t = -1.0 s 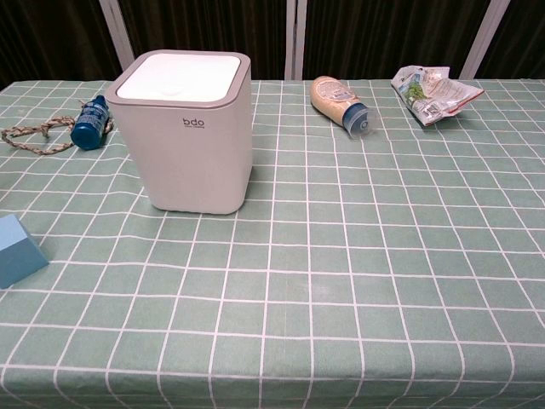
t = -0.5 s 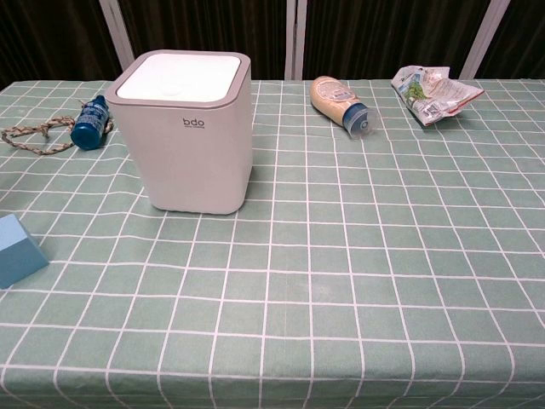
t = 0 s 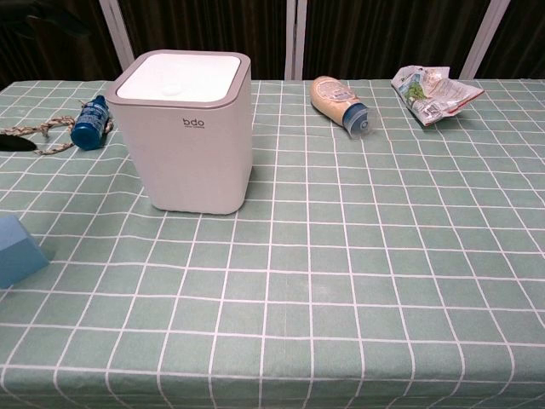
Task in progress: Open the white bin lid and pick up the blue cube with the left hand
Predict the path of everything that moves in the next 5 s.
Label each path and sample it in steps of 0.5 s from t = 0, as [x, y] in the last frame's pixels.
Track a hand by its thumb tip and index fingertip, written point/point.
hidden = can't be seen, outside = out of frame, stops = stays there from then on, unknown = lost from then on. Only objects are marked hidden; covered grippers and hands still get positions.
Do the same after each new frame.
white bin lid: [180, 77] [182, 77] [188, 61] [193, 36] stops
blue cube: [14, 251] [14, 251] [14, 251] [14, 251] [14, 251] [14, 251] [17, 245] [15, 237] [27, 110] [137, 35] [179, 102]
left robot hand: [37, 147]/[89, 33] [95, 170]/[153, 70] [75, 154]/[126, 52] [26, 146]/[65, 43] [7, 233]/[48, 152] [0, 274]/[45, 204] [8, 272]/[46, 220] [11, 262]/[37, 221] [25, 123]/[29, 78] [134, 46]/[153, 0] [164, 62]/[187, 0]

